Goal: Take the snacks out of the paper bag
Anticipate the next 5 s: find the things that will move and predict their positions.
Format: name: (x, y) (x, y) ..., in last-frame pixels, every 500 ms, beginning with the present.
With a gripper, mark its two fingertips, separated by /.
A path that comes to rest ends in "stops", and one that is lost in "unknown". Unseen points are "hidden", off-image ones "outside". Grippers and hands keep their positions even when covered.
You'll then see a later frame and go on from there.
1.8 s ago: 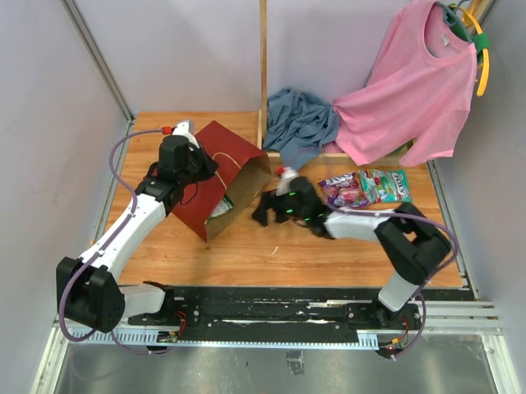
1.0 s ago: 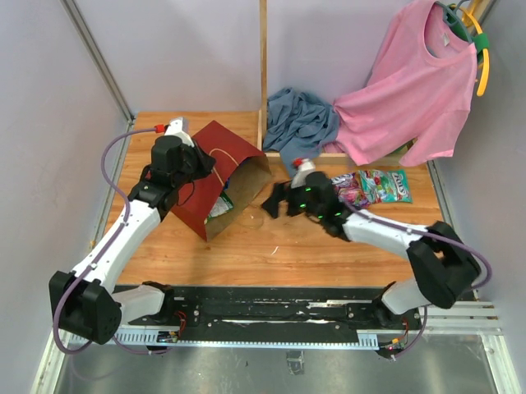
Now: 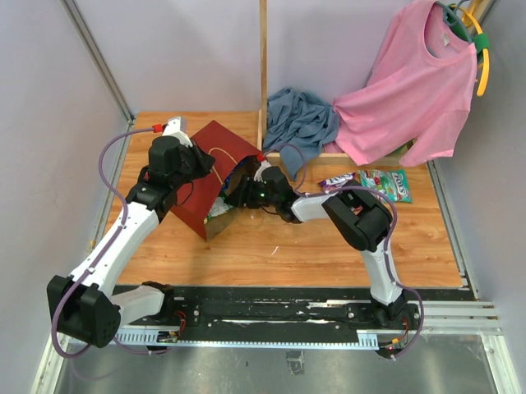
green and yellow candy packet: (212, 202) (210, 203) (210, 203) (214, 205) (239, 207) (322, 191) (407, 197) (424, 215) (409, 228) (409, 240) (410, 240)
robot's right gripper: (225, 201)/(234, 202) (219, 205)/(226, 205) (225, 208)/(233, 208) (229, 210)/(229, 210) (251, 208)/(251, 208) (340, 162)/(340, 162) (404, 181)/(404, 181) (423, 199)/(423, 199) (419, 203)/(419, 203) (407, 196)/(415, 216) (372, 171)/(392, 193)

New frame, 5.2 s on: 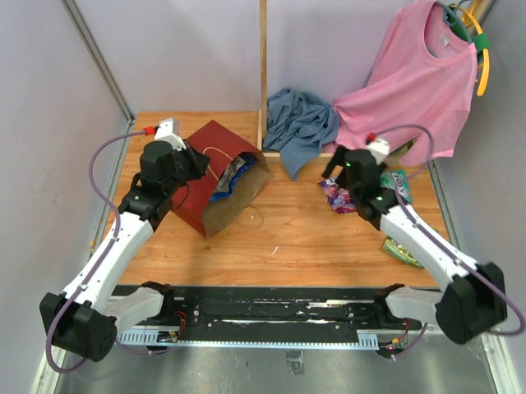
blue Doritos bag: (222, 174) (222, 175) (222, 175) (220, 176) (218, 177) (217, 179) (222, 186) (231, 196) (252, 197) (287, 205) (300, 228)
robot's left gripper: (208, 157)/(208, 157) (208, 157)/(208, 157) (211, 161)/(211, 161) (206, 160)/(206, 160) (204, 160)/(204, 159) (203, 159)/(203, 159) (200, 158)/(200, 158) (196, 157)/(197, 157) stops
robot's right gripper: (329, 165)/(356, 176) (267, 161)/(294, 155) (266, 181)/(288, 173) (248, 194)/(264, 190) (228, 172)/(242, 174) (228, 174)/(237, 176) (239, 180)/(239, 180) (239, 168)/(239, 168) (269, 171)/(270, 171) (308, 173)/(309, 173) (294, 191)/(294, 191)

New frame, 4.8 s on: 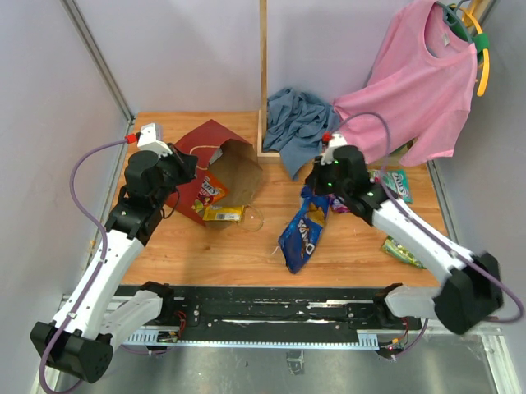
blue Doritos bag: (304, 229) (293, 225) (286, 225) (290, 223) (290, 222) (286, 217) (285, 212) (307, 220) stops
robot's left gripper: (195, 156)/(195, 156) (195, 157)/(195, 157) (193, 157)/(193, 157) (188, 157)/(188, 157) stops
robot's right gripper: (306, 180)/(306, 180) (284, 185)/(288, 184) (295, 215)/(299, 215) (304, 204)/(308, 204) (307, 208)/(313, 207) (304, 211)/(308, 211) (302, 206)/(306, 205) (314, 200)/(322, 198) (298, 218)/(306, 215) (242, 199)/(258, 196) (241, 190)/(242, 190)

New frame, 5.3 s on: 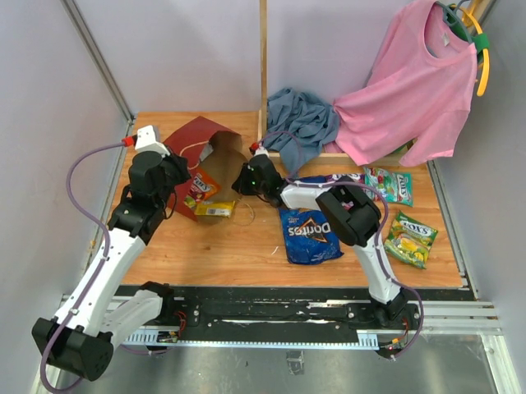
red paper bag: (201, 170) (195, 169) (189, 168) stops
yellow M&M's packet: (215, 209) (210, 207) (205, 206) (203, 206) (202, 207) (211, 203) (237, 184) (327, 182) hidden (367, 221) (367, 220)
orange candy packet: (198, 190) (193, 188) (188, 187) stops
robot's left gripper: (184, 158)/(184, 158) (174, 157)/(174, 157) (172, 158)/(172, 158) (173, 158)/(173, 158) stops
robot's right gripper: (233, 187)/(234, 187) (220, 181)/(233, 182) (234, 187)/(247, 186) (221, 203)/(230, 203) (214, 208)/(222, 208) (218, 210)/(218, 210) (244, 182)/(244, 182) (359, 187)/(359, 187) (376, 196)/(376, 196) (375, 207)/(375, 207) (360, 215)/(371, 209)

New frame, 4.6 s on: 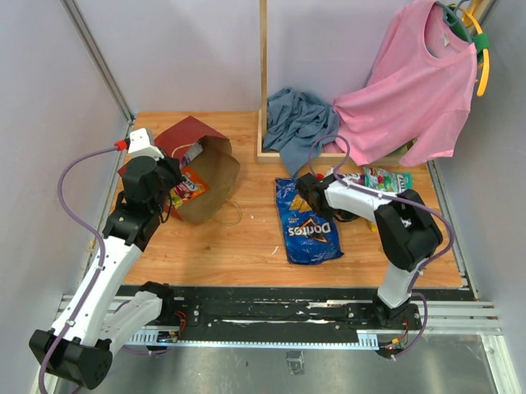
red paper bag: (187, 170) (187, 170) (187, 170) (187, 170) (185, 168) (180, 167) stops
orange candy packet: (186, 187) (186, 187) (186, 187) (186, 187) (185, 187) (184, 187) (185, 188) (193, 195) (220, 188) (266, 181) (263, 186)
robot's right gripper: (373, 208)/(373, 208) (354, 218)/(372, 209) (295, 209)/(315, 201) (210, 195)/(221, 190) (203, 189)/(215, 191) (199, 187)/(210, 190) (194, 194)/(195, 194) (204, 199)/(204, 199) (228, 186)/(228, 186) (269, 173)/(269, 173) (272, 179)/(273, 179)

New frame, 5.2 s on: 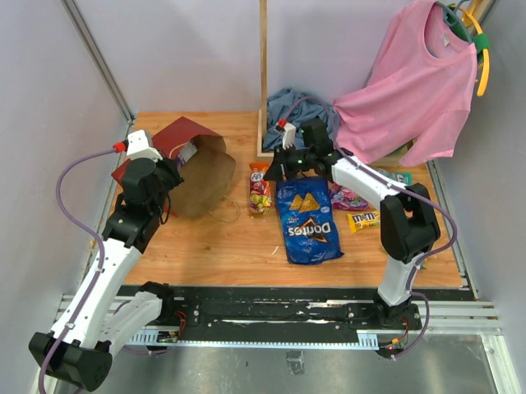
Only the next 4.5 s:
robot's left gripper: (174, 160)/(174, 160) (173, 160)/(174, 160) (173, 160)/(174, 160) (174, 160)/(174, 160) (174, 160)/(175, 160) (173, 160)/(174, 160) (181, 161)/(181, 161) (196, 165)/(196, 165) (198, 166)/(198, 166) (174, 165)/(204, 163)
robot's right gripper: (264, 178)/(264, 178) (272, 186)/(272, 186) (269, 184)/(279, 181) (268, 165)/(290, 157) (210, 189)/(228, 181) (205, 184)/(223, 175) (219, 178)/(228, 150) (201, 178)/(201, 154) (194, 161)/(194, 152) (195, 153)/(195, 153)

